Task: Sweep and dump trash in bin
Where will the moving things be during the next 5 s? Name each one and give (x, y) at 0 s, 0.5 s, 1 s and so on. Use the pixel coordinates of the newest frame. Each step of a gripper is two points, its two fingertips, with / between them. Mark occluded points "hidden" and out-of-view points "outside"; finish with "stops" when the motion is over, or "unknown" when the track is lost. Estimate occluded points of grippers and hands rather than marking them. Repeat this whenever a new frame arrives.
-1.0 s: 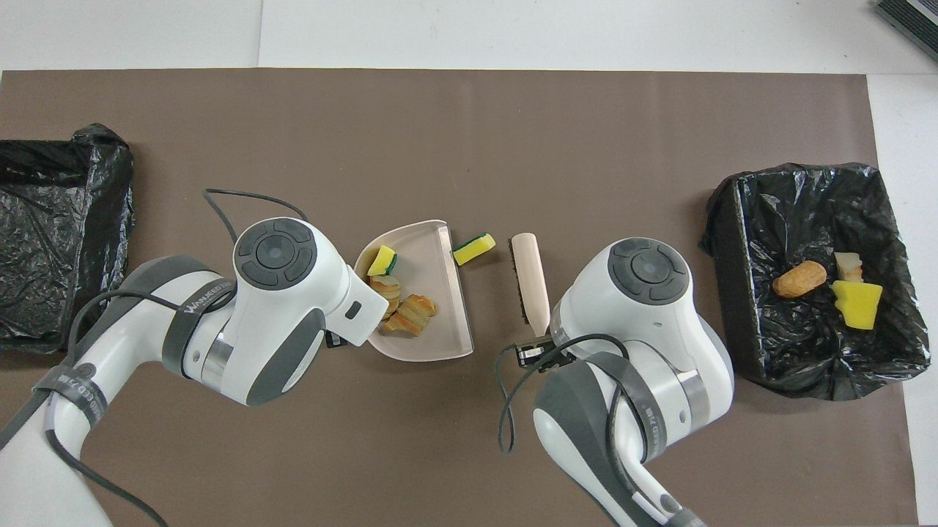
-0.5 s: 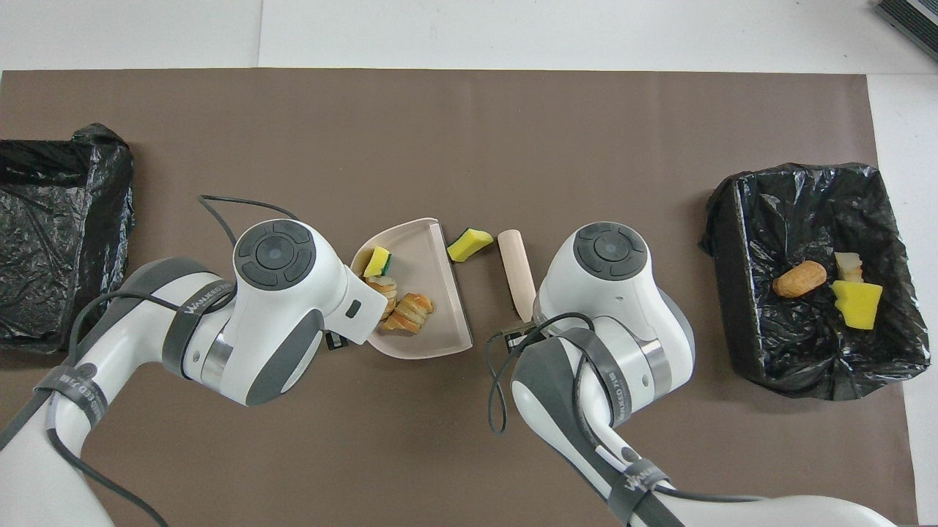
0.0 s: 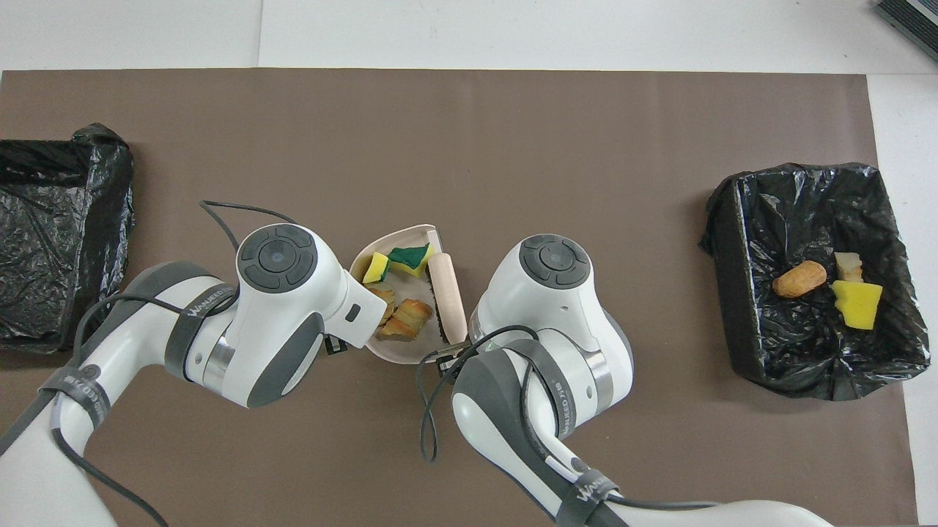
beige dustpan: (390, 300) (388, 301) (373, 297) (209, 266) (62, 246) (2, 243) hidden hidden hidden (13, 196) (128, 175)
beige hand brush: (459, 337) (469, 327) (489, 325) (452, 377) (416, 427) (400, 449) (403, 441) stops
long yellow-green sponge piece: (410, 259) (411, 255) (390, 247) (230, 214) (73, 191) hidden hidden (37, 203) stops
small yellow-green sponge piece: (375, 268) (376, 267) (355, 262) (184, 231) (85, 214) hidden hidden (32, 244) (34, 240) hidden (34, 240)
golden croissant piece: (407, 318) (404, 320) (382, 316) (227, 289) (73, 272) hidden hidden (7, 284) (13, 275) stops
striped croissant piece: (380, 302) (378, 300) (357, 296) (194, 270) (100, 255) hidden hidden (4, 253) (3, 250) hidden (3, 250)
robot's left gripper: (339, 322)/(335, 305) (337, 322)/(334, 304) (317, 313)/(315, 294) (162, 281)/(160, 261) outside outside outside outside outside outside (40, 198)/(33, 176)
robot's right gripper: (476, 378)/(462, 381) (491, 373)/(476, 376) (512, 374)/(495, 376) (480, 420)/(462, 421) (419, 487)/(402, 488) (409, 499)/(394, 500) (427, 465)/(378, 469) (506, 367)/(445, 377) (617, 289)/(554, 311) (726, 238)/(661, 263) (777, 219)/(708, 237)

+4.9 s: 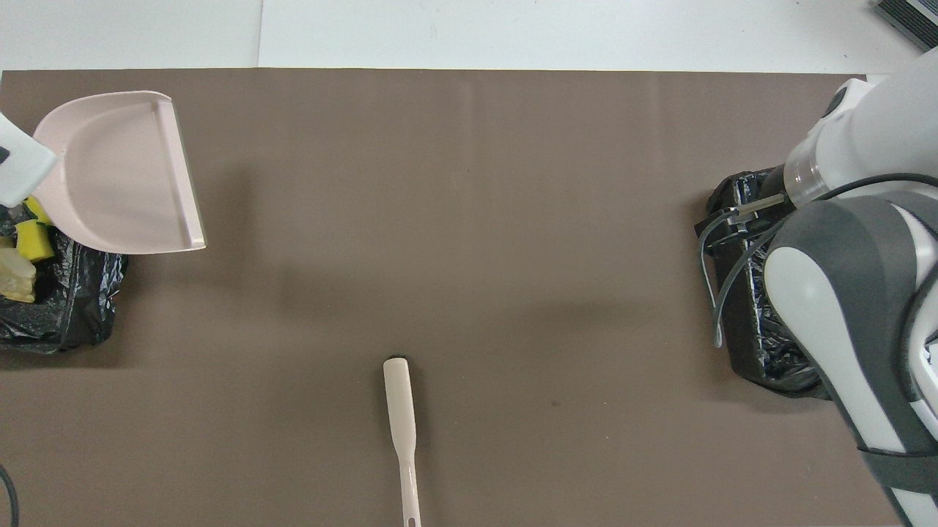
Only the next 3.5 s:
beige dustpan: (106, 174) (249, 182) (356, 199) (418, 225) (428, 228) stops
robot's left gripper: (11, 194)/(6, 171) (193, 223)/(179, 207) (344, 240)/(325, 236) (422, 261)/(403, 261) (439, 266)/(417, 267) (428, 261)/(370, 261) (289, 256)/(219, 249) (138, 281)/(53, 269)
robot's right gripper: (776, 220)/(707, 239) (788, 215)/(718, 231) (859, 211)/(785, 219) (886, 209)/(808, 216) (884, 237)/(806, 244) (882, 250)/(806, 255) stops

